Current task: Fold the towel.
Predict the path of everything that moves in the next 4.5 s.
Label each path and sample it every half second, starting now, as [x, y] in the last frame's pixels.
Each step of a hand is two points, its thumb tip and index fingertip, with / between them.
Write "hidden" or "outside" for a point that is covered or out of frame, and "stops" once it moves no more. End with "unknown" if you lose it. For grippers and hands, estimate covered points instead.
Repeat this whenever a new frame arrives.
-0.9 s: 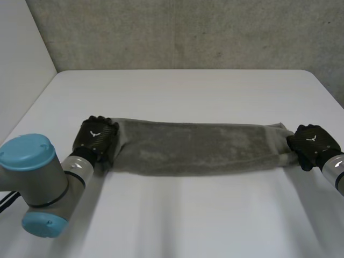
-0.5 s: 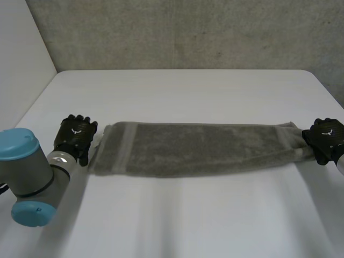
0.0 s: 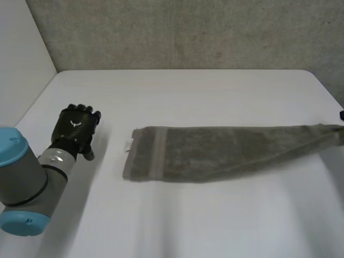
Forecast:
gray towel: [222, 152] [205, 149] [187, 151] [188, 152] [191, 153] [207, 159] [211, 163] [194, 167] stops
left robot hand: [90, 157]/[98, 114] [92, 142]/[96, 98] [95, 142]/[98, 97] [133, 130]/[140, 81] [146, 146]/[154, 101] [139, 141]/[145, 95] [132, 135]/[136, 88] [127, 128]/[127, 81] [149, 127]/[148, 79] [171, 180]/[177, 139]
right robot hand: outside [214, 96]/[203, 83] [149, 139]/[135, 120] [240, 147]/[225, 100] [250, 175]/[235, 154] [273, 159]/[262, 141] [254, 163]/[241, 147] [170, 200]/[150, 180] [223, 176]/[202, 124] [220, 176]/[209, 131]

